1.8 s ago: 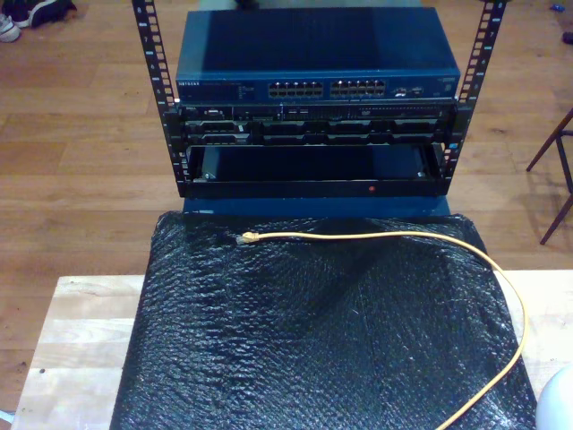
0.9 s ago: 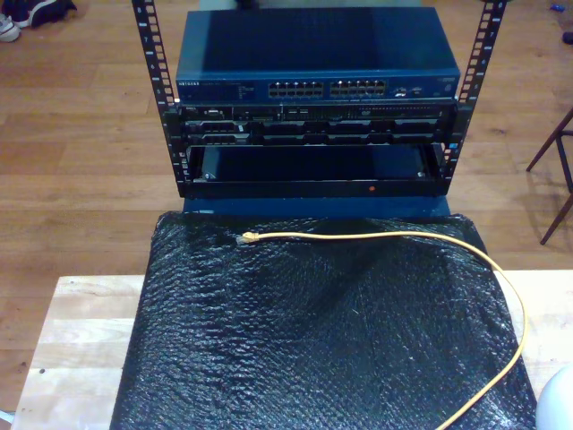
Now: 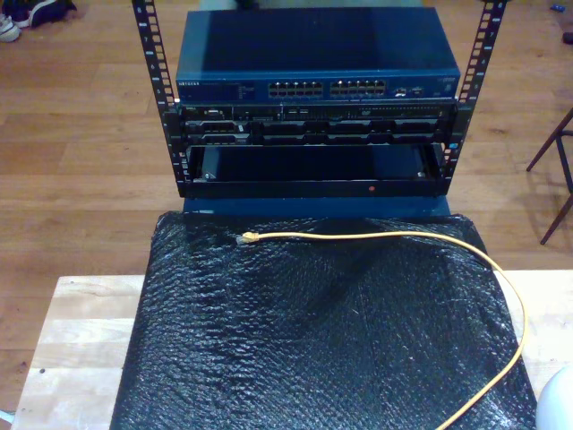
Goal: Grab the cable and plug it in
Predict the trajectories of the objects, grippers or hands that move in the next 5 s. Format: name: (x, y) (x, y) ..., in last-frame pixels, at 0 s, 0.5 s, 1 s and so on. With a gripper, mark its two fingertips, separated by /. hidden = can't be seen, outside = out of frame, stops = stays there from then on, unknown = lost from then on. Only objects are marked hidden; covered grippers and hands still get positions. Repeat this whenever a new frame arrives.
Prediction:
left gripper: outside outside outside outside outside outside outside (66, 426)/(33, 428) (91, 407)/(63, 428) (117, 388)/(90, 428) (132, 377)/(106, 428)

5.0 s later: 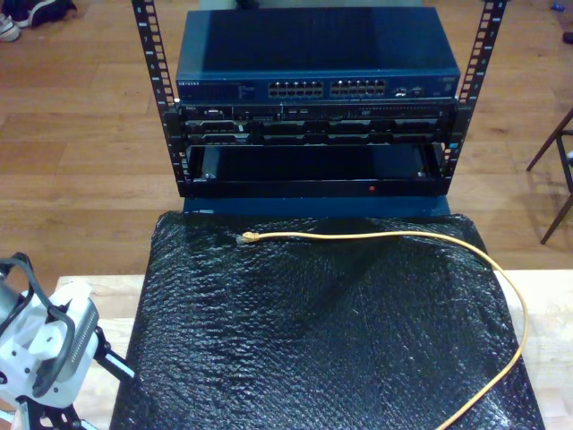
left gripper: (132, 377)/(106, 428) (126, 364)/(102, 425) (122, 358)/(99, 421) (121, 358)/(99, 420) (122, 359)/(100, 422) (123, 360)/(102, 422) (124, 361)/(103, 423) stops
right gripper: outside (460, 133)/(466, 174) (421, 136)/(427, 180) (359, 152)/(368, 198) (313, 164)/(318, 207) (291, 182)/(293, 221) (273, 205)/(273, 238) (264, 217)/(264, 246) (263, 224)/(263, 249) (261, 228)/(262, 250) (260, 230)/(260, 247)

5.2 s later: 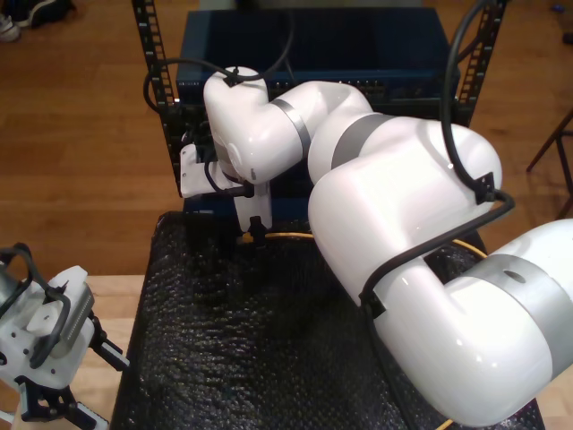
yellow ethernet cable: (463, 245) (464, 244) (464, 244) (467, 246) (479, 255) (487, 267) (485, 280) (484, 293) (479, 296) (477, 295) (474, 296)
left gripper: (125, 365)/(104, 427) (125, 365)/(104, 427) (125, 365)/(104, 427) (128, 360)/(107, 421) (143, 338)/(122, 400) (179, 311)/(160, 372) (227, 278)/(212, 338) (275, 246)/(264, 305) (295, 232)/(286, 286) (300, 227)/(294, 274) (303, 228)/(298, 268)
right gripper: (260, 231)/(260, 246) (259, 231)/(260, 245) (259, 232)/(260, 243) (260, 218)/(261, 229) (283, 217)/(283, 229) (304, 224)/(305, 238) (321, 237)/(324, 252) (338, 250)/(343, 267) (334, 247)/(338, 266) (330, 246)/(335, 265) (325, 247)/(329, 265)

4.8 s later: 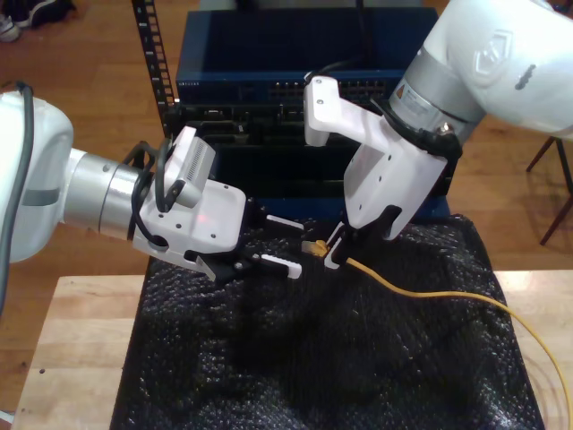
yellow ethernet cable: (475, 296) (473, 297) (472, 298) (471, 299) (470, 299) (469, 300) (468, 301) (467, 303) (459, 308) (446, 310) (428, 303)
left gripper: (303, 228)/(296, 271) (304, 228)/(300, 263) (306, 231)/(301, 261) (307, 234)/(302, 259) (308, 234)/(303, 256) (308, 234)/(303, 251) (308, 234)/(304, 249) (306, 234)/(301, 249) (298, 231)/(292, 244) (284, 223)/(277, 235) (267, 209)/(259, 219)
right gripper: (326, 247)/(330, 265) (323, 245)/(328, 264) (322, 246)/(326, 264) (321, 246)/(325, 264) (321, 245)/(324, 263) (321, 245)/(324, 263) (320, 229)/(328, 268) (318, 193)/(330, 249) (318, 162)/(336, 228) (322, 141)/(346, 218) (318, 138)/(341, 223)

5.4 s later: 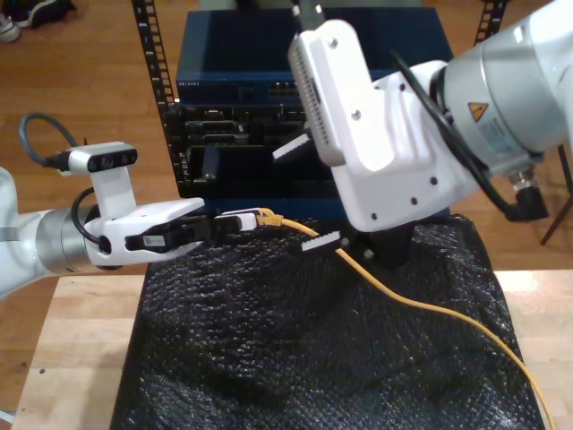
yellow ethernet cable: (419, 305) (415, 296) (410, 298) (402, 301) (396, 303) (393, 300) (394, 293) (395, 289) (396, 287) (397, 284) (396, 282)
left gripper: (259, 212)/(252, 221) (250, 199)/(243, 207) (245, 201)/(237, 208) (242, 201)/(233, 208) (240, 203)/(230, 208) stops
right gripper: (274, 158)/(304, 249) (258, 163)/(286, 254) (238, 168)/(266, 256) (240, 171)/(262, 243) (241, 177)/(258, 235) (242, 182)/(255, 228) (242, 185)/(252, 223) (244, 185)/(252, 221) (244, 188)/(252, 222) (242, 190)/(250, 222) (240, 191)/(247, 220)

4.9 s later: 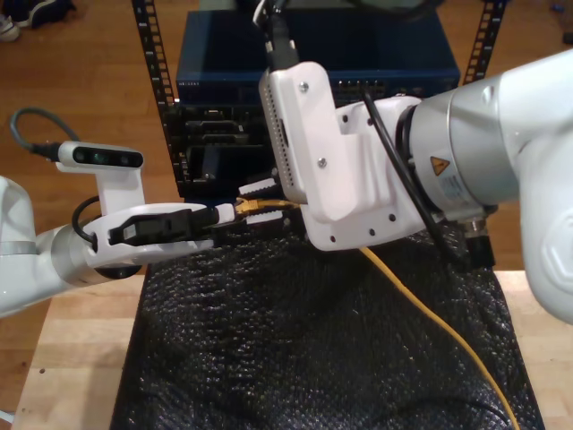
yellow ethernet cable: (396, 282) (396, 280) (396, 278) (396, 277) (395, 276) (401, 272) (436, 259) (478, 262) (520, 266) (545, 272) (555, 278)
left gripper: (240, 207)/(230, 212) (238, 207)/(229, 212) (240, 208)/(225, 211) (242, 209)/(222, 211) (247, 210)/(213, 210) (255, 208)/(198, 208) (250, 200)/(198, 202) (217, 190)/(180, 202) (184, 180)/(161, 202) (133, 200)/(109, 235) (82, 232)/(50, 279)
right gripper: (240, 191)/(247, 220) (240, 191)/(246, 217) (240, 192)/(246, 216) (241, 193)/(246, 216) (241, 194)/(246, 216) (249, 182)/(253, 203) (299, 141)/(300, 161) (358, 156)/(359, 174) (417, 171)/(419, 187) (448, 189)/(450, 202) (457, 205)/(461, 216)

